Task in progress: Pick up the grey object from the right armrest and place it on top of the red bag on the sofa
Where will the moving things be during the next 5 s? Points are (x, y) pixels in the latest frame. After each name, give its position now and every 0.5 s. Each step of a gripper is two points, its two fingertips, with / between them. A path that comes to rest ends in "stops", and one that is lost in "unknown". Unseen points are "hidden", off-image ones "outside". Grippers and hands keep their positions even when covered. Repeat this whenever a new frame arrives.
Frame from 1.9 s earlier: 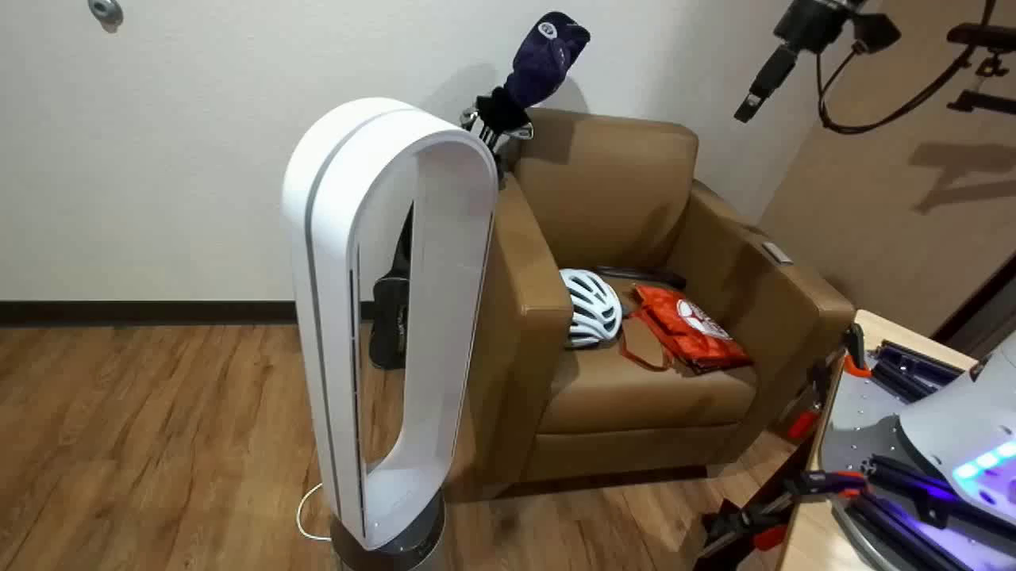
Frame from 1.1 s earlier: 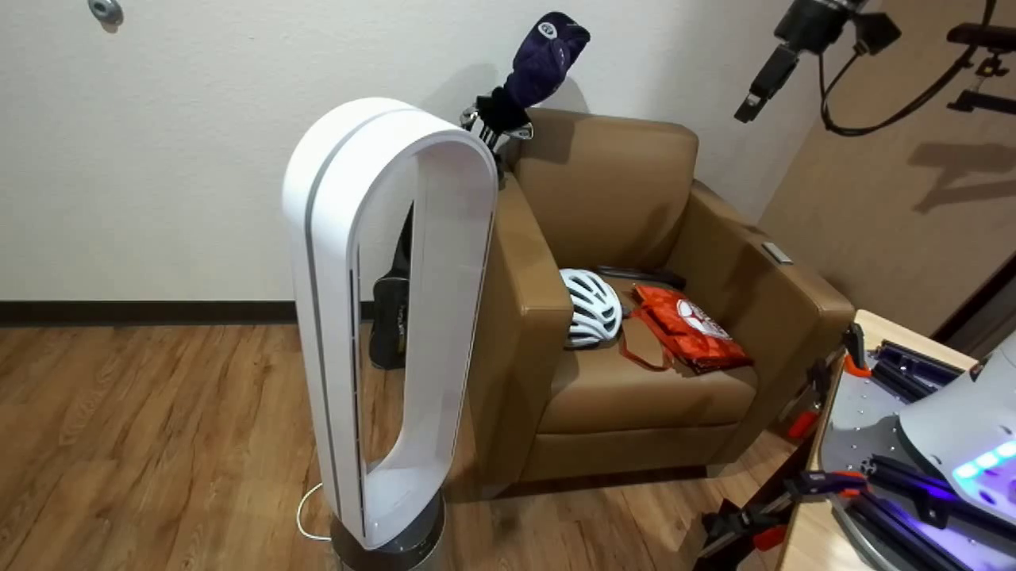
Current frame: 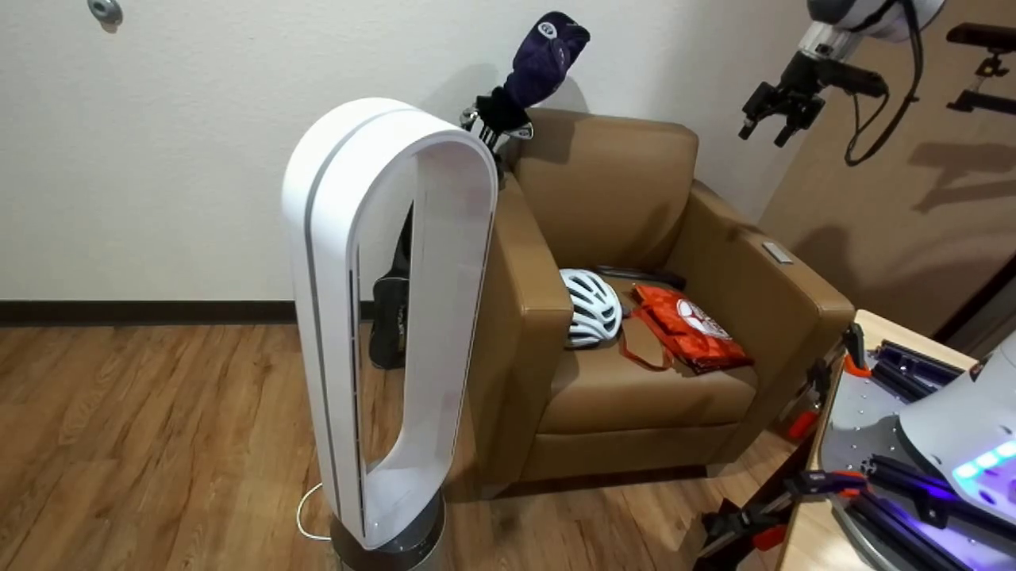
small grey remote control: (776, 252) (776, 252) (776, 252) (776, 252) (776, 252) (776, 252) (776, 252) (776, 252) (776, 252) (776, 248) (773, 212)
gripper: (776, 145)/(743, 138) (783, 173)/(746, 169) (783, 172)/(744, 166) (807, 201)/(767, 198) (805, 223)/(767, 224) (809, 247)/(771, 246) (796, 249)/(761, 249) (801, 255)/(766, 254) (787, 260)/(765, 260) (783, 254)/(769, 253) (777, 210)/(764, 208)

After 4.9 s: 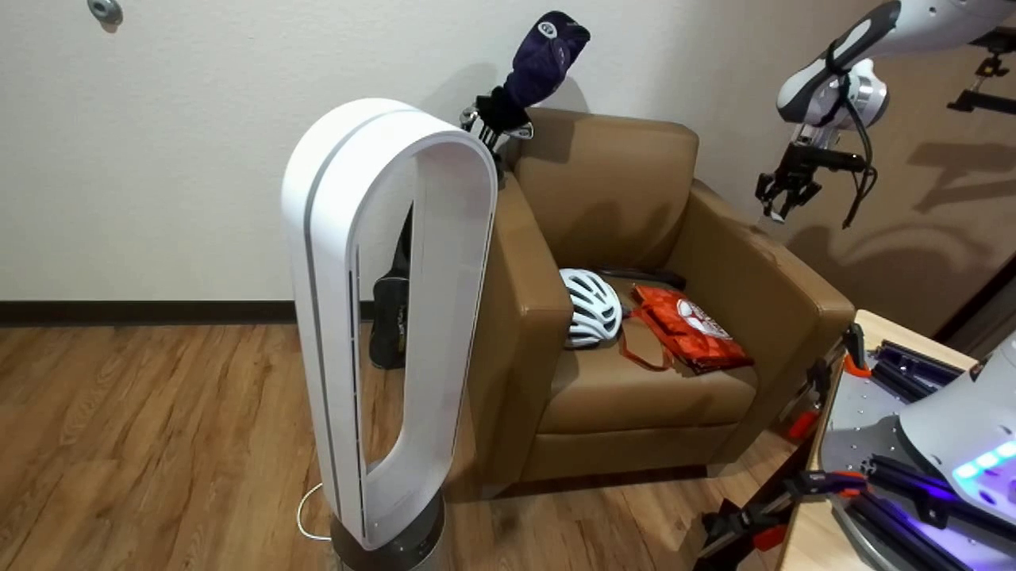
small grey remote control: (773, 214) (770, 195) (757, 178) (744, 161) (730, 143) (732, 136) (735, 115) (729, 96) (715, 95) (705, 101) (709, 124)
gripper: (779, 220)/(765, 217) (776, 199)/(762, 196) (758, 195)/(744, 188) (749, 179)/(736, 171) (730, 151)/(721, 142) (727, 138)/(718, 129) (743, 120)/(730, 115) (738, 108)/(725, 103) (712, 92)/(703, 87) (704, 103)/(696, 98) (709, 132)/(701, 127)

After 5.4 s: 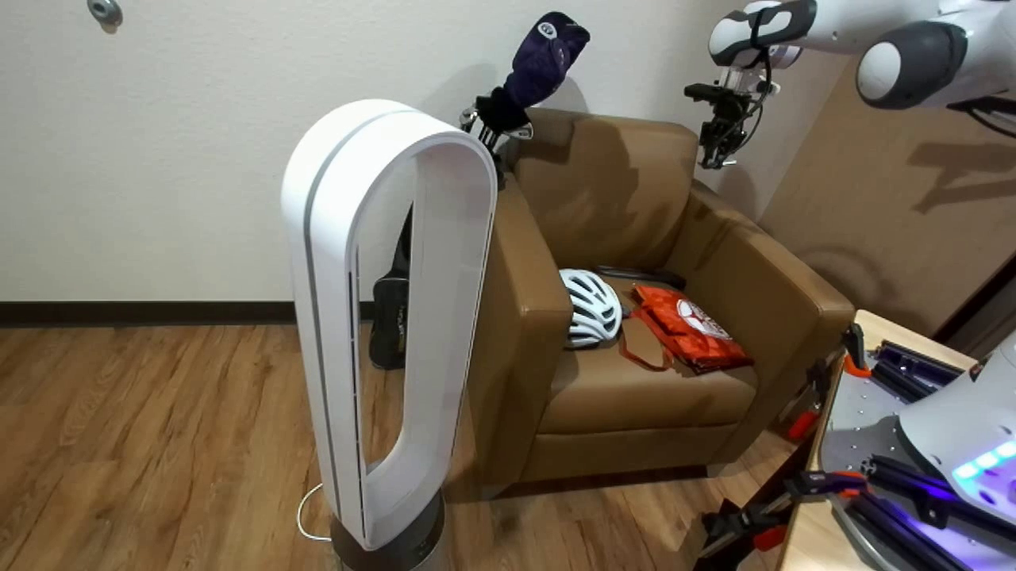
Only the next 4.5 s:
small grey remote control: (718, 162) (713, 180) (710, 205) (707, 227) (703, 250) (695, 272) (687, 296) (686, 309) stops
gripper: (716, 169)/(708, 165) (713, 178)/(705, 175) (710, 219)/(702, 217) (707, 226)/(698, 223) (704, 264)/(694, 262) (697, 270)/(687, 268) (688, 308)/(678, 305) (686, 313)/(675, 310) (697, 314)/(677, 309) (698, 301)/(672, 295)

